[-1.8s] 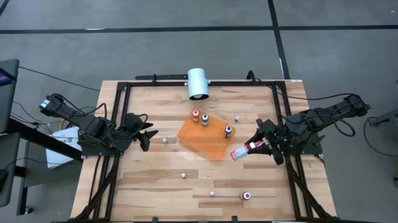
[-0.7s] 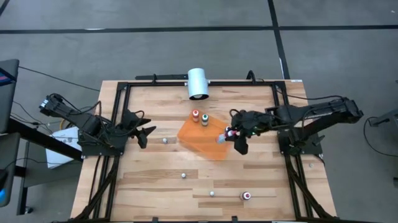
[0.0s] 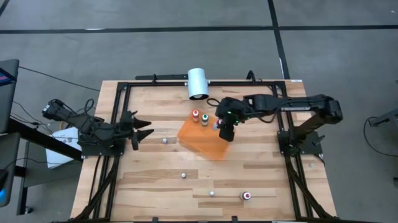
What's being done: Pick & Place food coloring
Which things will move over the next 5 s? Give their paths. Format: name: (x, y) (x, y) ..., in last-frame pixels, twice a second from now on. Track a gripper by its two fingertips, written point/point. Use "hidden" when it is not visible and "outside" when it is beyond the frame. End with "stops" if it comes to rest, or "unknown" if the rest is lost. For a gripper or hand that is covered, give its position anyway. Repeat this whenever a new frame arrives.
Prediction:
robot's right gripper: (218, 126)/(220, 120) (217, 128)/(218, 122) (215, 129)/(216, 122) (216, 128)/(217, 122) (215, 127)/(216, 120) (210, 118)/(211, 110) (215, 119)/(216, 112) (216, 128)/(217, 121) (224, 147)/(222, 139) (238, 146)/(236, 138) (247, 151)/(245, 144)

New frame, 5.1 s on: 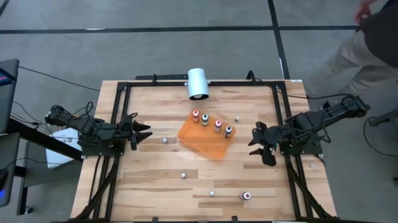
purple food coloring bottle: (245, 196) (245, 196) (245, 196) (245, 196) (244, 196) (242, 199) (238, 195) (236, 194) (234, 193) stops
robot's left gripper: (151, 127)/(153, 133) (151, 127)/(153, 133) (151, 127)/(153, 133) (151, 129)/(153, 135) (151, 130)/(153, 136) (152, 131)/(153, 137) (152, 131)/(153, 137) (152, 131)/(153, 137) (151, 140)/(151, 147) stops
robot's right gripper: (250, 154)/(249, 147) (260, 169)/(257, 162) (255, 186)/(250, 179) (254, 198)/(250, 191) (249, 199)/(245, 192) (246, 202)/(243, 195) (242, 198)/(239, 191) (237, 195)/(235, 188) (241, 198)/(238, 191) (237, 194)/(235, 187) (236, 194)/(234, 187)

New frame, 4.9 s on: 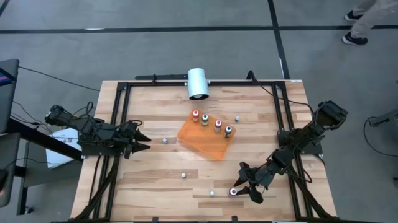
purple food coloring bottle: (233, 192) (232, 192) (232, 192) (232, 192) (230, 191) (229, 190) (228, 189) (226, 187) stops
robot's right gripper: (236, 194)/(234, 187) (236, 194)/(235, 188) (236, 194)/(235, 187) (236, 194)/(234, 187) (233, 192)/(232, 182) (234, 192)/(232, 182) (233, 192)/(231, 181) (231, 189)/(229, 178) (230, 187)/(228, 176) (228, 194)/(225, 182) (224, 194)/(222, 182)

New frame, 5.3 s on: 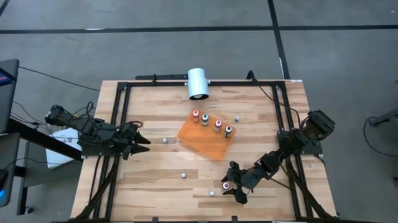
purple food coloring bottle: (225, 186) (225, 183) (225, 180) (217, 164) (210, 148) (200, 134) hidden hidden hidden hidden hidden
robot's right gripper: (223, 194)/(222, 182) (221, 189)/(220, 180) (221, 187)/(220, 182) (215, 173)/(214, 168) (211, 146)/(212, 140) (196, 134)/(198, 129) (191, 135)/(194, 130) (189, 136)/(193, 131) (191, 132)/(195, 128) (191, 134)/(195, 131) (190, 135)/(196, 130)

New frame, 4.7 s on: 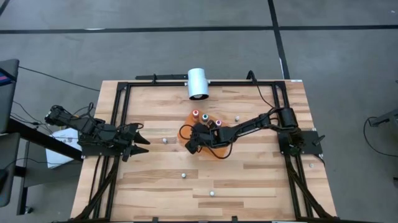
robot's left gripper: (150, 144)/(149, 151) (150, 144)/(149, 151) (150, 144)/(149, 151) (150, 144)/(149, 151) (150, 144)/(149, 151) (151, 143)/(149, 150) (153, 141)/(151, 147) (154, 140)/(154, 146) (157, 132)/(156, 140) stops
robot's right gripper: (191, 135)/(196, 130) (190, 135)/(196, 129) (191, 136)/(197, 130) (190, 129)/(195, 122) (209, 134)/(214, 126) (229, 141)/(235, 134) (244, 124)/(251, 120) (241, 110)/(247, 105) (241, 114)/(246, 108) (241, 118)/(244, 111) (241, 118)/(243, 111)

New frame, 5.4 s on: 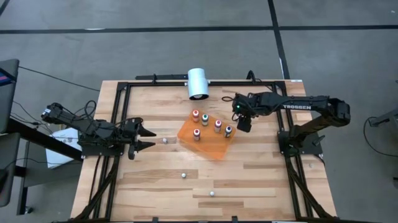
robot's left gripper: (157, 136)/(156, 144) (157, 136)/(156, 144) (157, 136)/(156, 144) (157, 136)/(156, 144) (157, 136)/(156, 144) (157, 136)/(156, 144) (157, 136)/(156, 144) (157, 136)/(156, 144) (157, 136)/(156, 144) (157, 136)/(156, 144) (155, 144)/(153, 152)
robot's right gripper: (241, 118)/(243, 111) (238, 119)/(241, 111) (237, 119)/(240, 112) (235, 121)/(238, 113) (236, 120)/(239, 113) (238, 117)/(239, 114) (239, 117)/(240, 115) (242, 116)/(243, 114) (235, 133)/(236, 131) (219, 140)/(219, 138) (206, 140)/(207, 138)

